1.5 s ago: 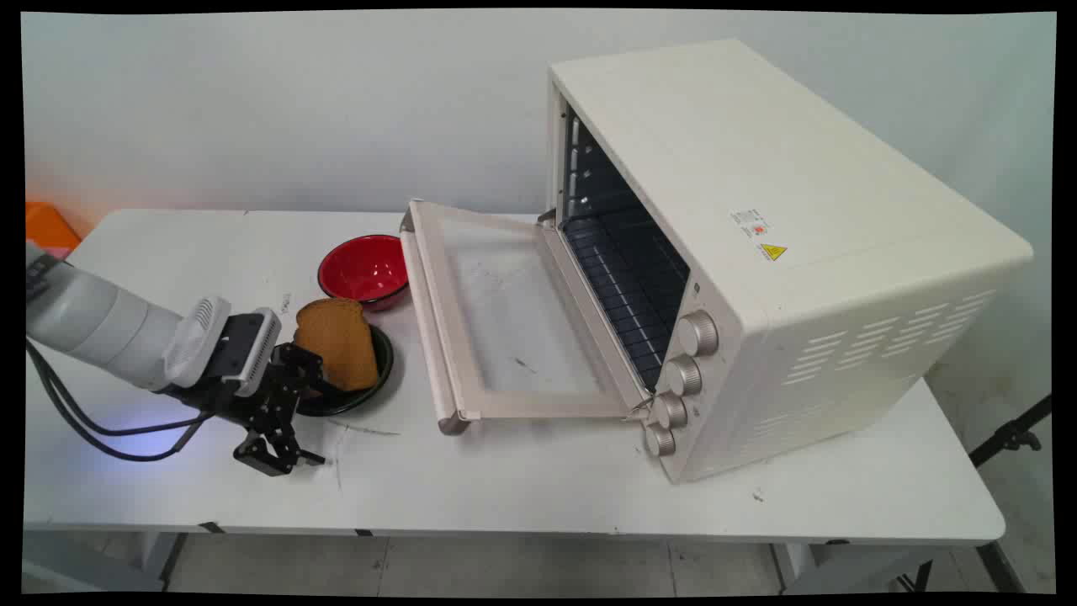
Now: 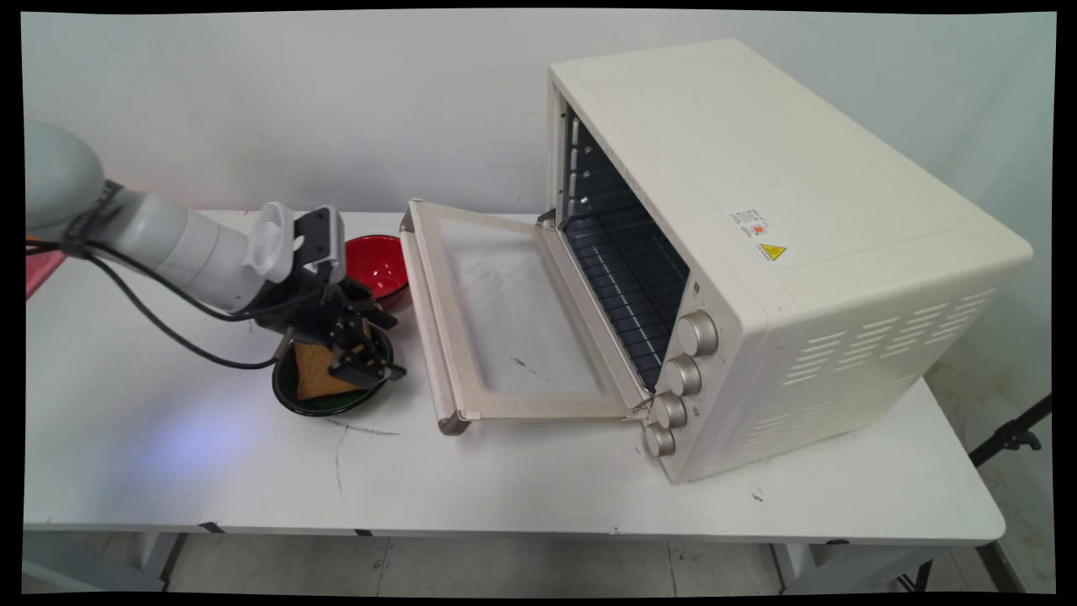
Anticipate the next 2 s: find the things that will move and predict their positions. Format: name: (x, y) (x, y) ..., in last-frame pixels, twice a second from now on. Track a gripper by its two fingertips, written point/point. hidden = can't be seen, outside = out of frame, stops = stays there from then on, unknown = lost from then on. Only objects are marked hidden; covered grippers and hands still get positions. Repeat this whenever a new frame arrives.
black robot gripper: (402, 374)/(395, 322) (420, 357)/(409, 312) (432, 351)/(420, 308) (441, 344)/(429, 300) (459, 323)/(446, 282)

